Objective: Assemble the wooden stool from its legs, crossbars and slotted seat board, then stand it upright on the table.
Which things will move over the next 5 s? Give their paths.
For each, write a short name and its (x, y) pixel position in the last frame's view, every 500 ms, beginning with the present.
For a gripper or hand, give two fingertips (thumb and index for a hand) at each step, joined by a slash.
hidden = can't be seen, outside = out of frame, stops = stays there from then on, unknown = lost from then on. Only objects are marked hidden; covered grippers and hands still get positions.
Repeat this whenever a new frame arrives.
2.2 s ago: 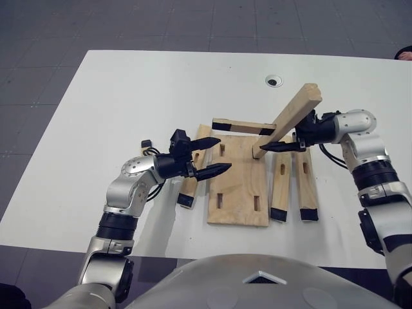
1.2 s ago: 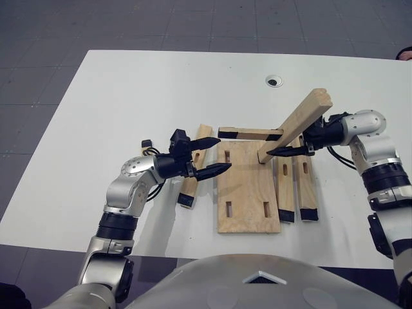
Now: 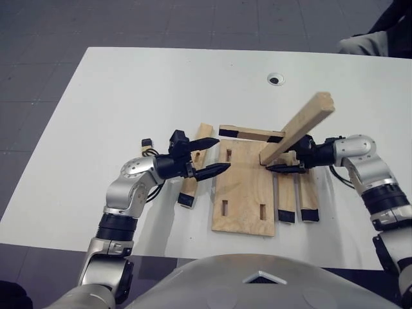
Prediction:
wooden leg with black tip: (306, 176) (305, 176) (305, 176) (305, 176) (305, 175) (305, 175) (305, 175) (310, 176) (407, 55) (299, 75) (244, 99)
left gripper: (220, 140)/(231, 165) (220, 140)/(230, 165) (209, 132)/(225, 155) (187, 128)/(212, 141) (181, 126)/(209, 137) (179, 126)/(209, 136) (176, 126)/(207, 135) (176, 126)/(207, 135) (174, 126)/(191, 142) (195, 133)/(205, 165) (209, 137)/(214, 172)
right gripper: (269, 151)/(265, 168) (271, 147)/(266, 174) (302, 130)/(281, 159) (329, 155)/(292, 168) (334, 171)/(295, 179) (335, 183)/(296, 189) (323, 185)/(297, 189) (324, 187)/(305, 189) (408, 98)/(385, 97) (326, 136)/(310, 156) (282, 157)/(268, 184)
bystander's hand: outside (338, 46)/(330, 48) (329, 46)/(321, 49) (327, 48)/(318, 50) (329, 49)/(320, 51) (332, 49)/(323, 51) (341, 49)/(332, 51) (368, 47)/(357, 50) (380, 44)/(371, 47) stops

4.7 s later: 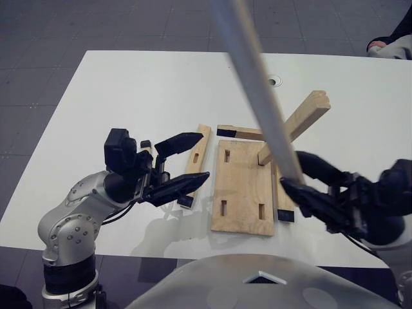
wooden leg with black tip: (256, 84) (236, 109) (215, 134) (198, 154) (198, 151) (194, 149) (178, 155) (184, 136) (193, 124) (198, 117) (200, 116)
left gripper: (203, 135)/(210, 174) (212, 138)/(217, 172) (221, 141)/(223, 169) (229, 144)/(229, 167) (230, 143)/(230, 165) (227, 144)/(228, 165) (209, 149)/(208, 172) (209, 131)/(210, 152) (214, 120)/(215, 138) (217, 112)/(218, 130) (220, 111)/(220, 128)
right gripper: (294, 152)/(279, 180) (274, 160)/(261, 188) (254, 168)/(242, 196) (238, 174)/(227, 202) (236, 174)/(224, 201) (236, 173)/(224, 203) (247, 166)/(231, 211) (268, 187)/(257, 232) (270, 195)/(263, 238) stops

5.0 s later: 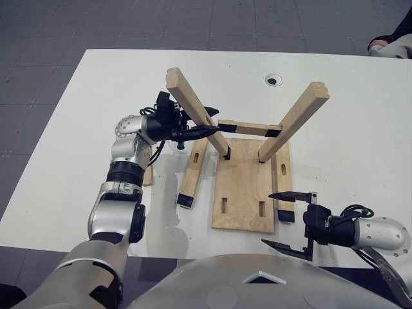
slotted wooden seat board: (244, 183) (247, 191) (248, 195) (252, 192) (252, 195) (251, 198) (251, 198) (251, 198) (252, 198) (252, 198) (255, 198)
wooden leg with black tip: (290, 125) (296, 133) (299, 139) (303, 136) (303, 136) (303, 137) (303, 138) (303, 137) (303, 138) stops
crossbar with two black ends: (250, 129) (254, 137) (256, 142) (261, 139) (262, 138) (261, 139) (261, 140) stops
wooden leg with black tip: (200, 116) (205, 125) (207, 131) (213, 130) (220, 128) (221, 129) (220, 130) (221, 130) stops
left gripper: (220, 111)/(220, 128) (225, 122)/(224, 140) (228, 129)/(227, 147) (232, 128)/(231, 147) (237, 128)/(237, 147) (237, 130)/(238, 149) (236, 131)/(237, 150) (237, 131)/(237, 150) (239, 133)/(238, 151) stops
right gripper: (268, 196)/(261, 240) (267, 193)/(260, 237) (266, 192)/(258, 235) (264, 190)/(255, 233) (261, 187)/(252, 230) (267, 156)/(245, 194) (257, 133)/(235, 151) (269, 103)/(250, 109) (276, 102)/(257, 105) (280, 81)/(259, 84) (289, 50)/(264, 54)

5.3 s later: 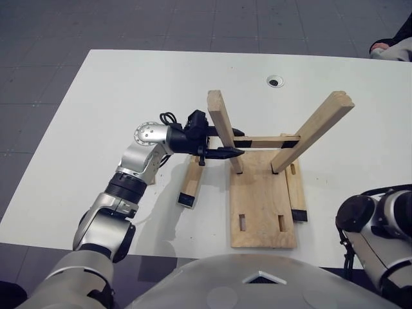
wooden leg with black tip: (309, 135) (310, 133) (307, 131) (295, 127) (296, 126) (300, 131) (304, 136) (308, 140) stops
crossbar with two black ends: (266, 142) (267, 141) (264, 141) (252, 141) (253, 142) (257, 144) (261, 147) (265, 149) stops
wooden leg with black tip: (226, 133) (227, 134) (224, 135) (212, 141) (213, 141) (216, 142) (220, 142) (224, 143) stops
left gripper: (245, 134)/(245, 152) (246, 133)/(247, 152) (243, 134)/(244, 153) (232, 138)/(233, 156) (231, 139)/(232, 158) (229, 148)/(229, 169) (226, 157)/(225, 180) (224, 147)/(228, 171) (224, 65)/(256, 81) (226, 6)/(278, 21) (231, 28)/(275, 64)
right gripper: outside (411, 82)/(408, 84) (374, 116)/(359, 117) (323, 112)/(305, 119) (323, 117)/(305, 125) (331, 124)/(315, 131) (340, 131)/(325, 138) (346, 137)/(333, 143) (346, 136)/(332, 141) (344, 135)/(331, 139) (342, 136)/(328, 140)

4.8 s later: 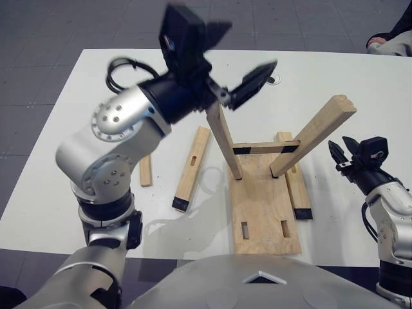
slotted wooden seat board: (261, 202) (260, 203) (257, 205) (256, 204) (255, 197) (254, 175) stops
wooden leg with black tip: (310, 139) (310, 141) (311, 145) (308, 144) (304, 136) (298, 113) stops
crossbar with two black ends: (266, 148) (266, 149) (266, 150) (263, 150) (261, 142) (260, 118) stops
wooden leg with black tip: (225, 140) (224, 140) (225, 138) (223, 138) (222, 131) (224, 108) stops
crossbar with one black end: (145, 164) (145, 164) (145, 164) (145, 164) (145, 164) (145, 164) (145, 164) (147, 164) (147, 164) (153, 162) (161, 155)
left gripper: (232, 24)/(277, 61) (206, 25)/(255, 54) (109, 6)/(181, 7) (110, 36)/(168, 39) (111, 62)/(158, 68) (117, 76)/(162, 81) (120, 118)/(165, 118) (122, 167)/(162, 161) (131, 165)/(161, 162) (142, 165)/(158, 164) (151, 161)/(167, 162)
right gripper: (342, 136)/(328, 140) (340, 135)/(325, 143) (324, 142)/(305, 162) (285, 173)/(275, 198) (254, 185)/(250, 213) (258, 151)/(248, 176) (268, 145)/(251, 178) (279, 149)/(256, 178) (283, 145)/(258, 173) (286, 140)/(260, 168) (261, 135)/(235, 159)
bystander's hand: (380, 42)/(369, 46) (383, 48)/(372, 52) (401, 53)/(393, 56) (405, 54)/(397, 57) (409, 55)/(401, 57) outside outside outside outside outside outside

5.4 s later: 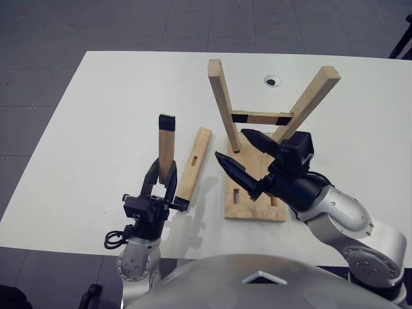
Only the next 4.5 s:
crossbar with one black end: (167, 151) (189, 153) (192, 154) (210, 144) (228, 134) (246, 124) (307, 147) (316, 151) (306, 151) (302, 151)
left gripper: (159, 158)/(174, 160) (178, 160)/(194, 167) (182, 160)/(196, 169) (174, 155)/(193, 164) (166, 149)/(190, 158) (158, 144)/(187, 152) (118, 118)/(150, 115) (113, 113)/(150, 109) (115, 114)/(152, 109) (117, 116)/(154, 111)
right gripper: (241, 130)/(215, 152) (214, 129)/(190, 152) (198, 132)/(179, 153) (214, 123)/(197, 139) (229, 113)/(216, 125) (244, 104)/(234, 111) (310, 128)/(300, 133) (321, 132)/(311, 136) (311, 134)/(302, 137) (306, 133)/(297, 136)

